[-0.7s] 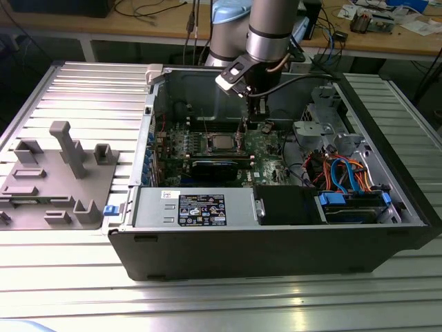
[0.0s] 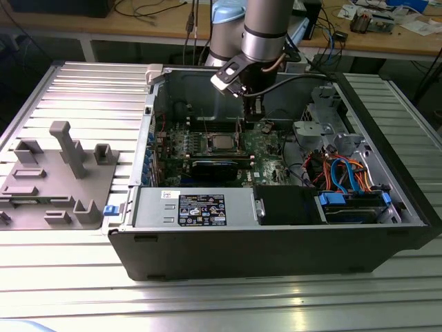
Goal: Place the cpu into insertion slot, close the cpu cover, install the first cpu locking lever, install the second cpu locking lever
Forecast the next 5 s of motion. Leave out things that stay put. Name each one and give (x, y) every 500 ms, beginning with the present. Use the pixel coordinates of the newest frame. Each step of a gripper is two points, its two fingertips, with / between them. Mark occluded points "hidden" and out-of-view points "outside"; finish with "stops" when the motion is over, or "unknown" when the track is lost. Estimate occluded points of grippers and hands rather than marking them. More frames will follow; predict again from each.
metal CPU socket cover: (238, 134) (229, 139) (224, 142) stops
gripper: (248, 130)/(248, 130) (248, 130)/(248, 130) (245, 131)/(245, 131) (238, 133)/(238, 133) (235, 135)/(235, 135) (229, 137)/(229, 136) (225, 138)/(225, 138) (219, 139)/(219, 139) (216, 140)/(216, 140) (216, 143)/(216, 143) (215, 144)/(215, 144)

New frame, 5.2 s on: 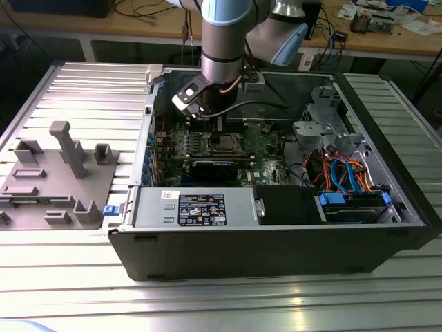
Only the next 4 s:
gripper: (215, 144)/(215, 144) (216, 142)/(216, 142) (219, 143)/(219, 142) (225, 143)/(225, 143) (225, 143)/(225, 143) (226, 143)/(226, 143) (226, 142)/(226, 142) (226, 141)/(226, 140) (226, 138)/(226, 138)

